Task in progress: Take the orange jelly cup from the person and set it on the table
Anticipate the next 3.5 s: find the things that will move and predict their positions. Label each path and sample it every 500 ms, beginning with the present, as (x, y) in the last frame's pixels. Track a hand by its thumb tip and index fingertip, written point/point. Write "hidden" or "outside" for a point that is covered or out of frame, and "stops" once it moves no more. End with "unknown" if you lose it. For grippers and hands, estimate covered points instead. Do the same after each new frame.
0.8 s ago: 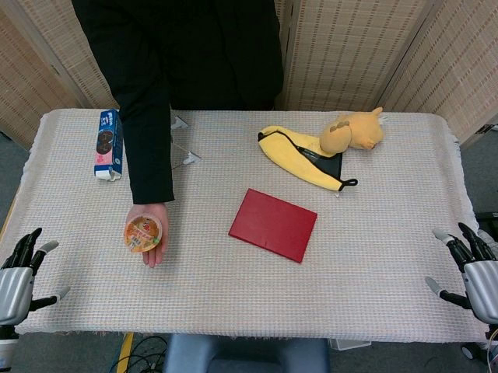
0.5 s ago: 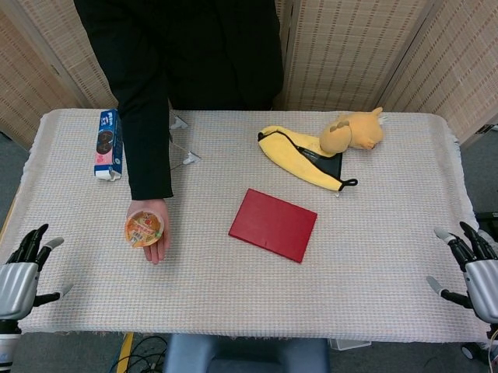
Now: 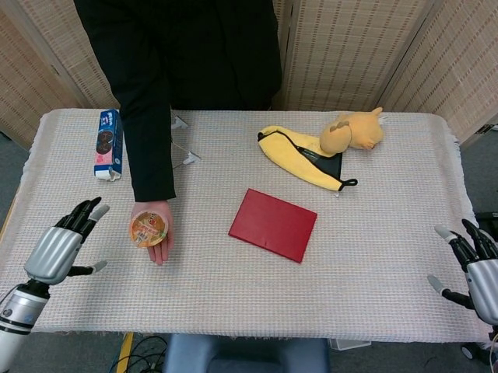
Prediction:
orange jelly cup: (149, 228) (150, 230) (149, 229) (146, 234) (156, 272) (173, 285) (177, 272) (177, 268)
left robot hand: (107, 263)/(109, 207) (138, 253)/(156, 201) (141, 250)/(158, 206) (140, 254)/(159, 214) (147, 289)/(172, 254) (162, 299)/(191, 272) (167, 292)/(199, 259) (135, 291)/(154, 249)
human hand: (132, 236)/(153, 261) (135, 237)/(155, 263) (134, 237)/(154, 262) (135, 236)/(154, 261) (144, 235)/(162, 256) (145, 232)/(162, 252) (137, 221)/(151, 242) (128, 215)/(133, 234)

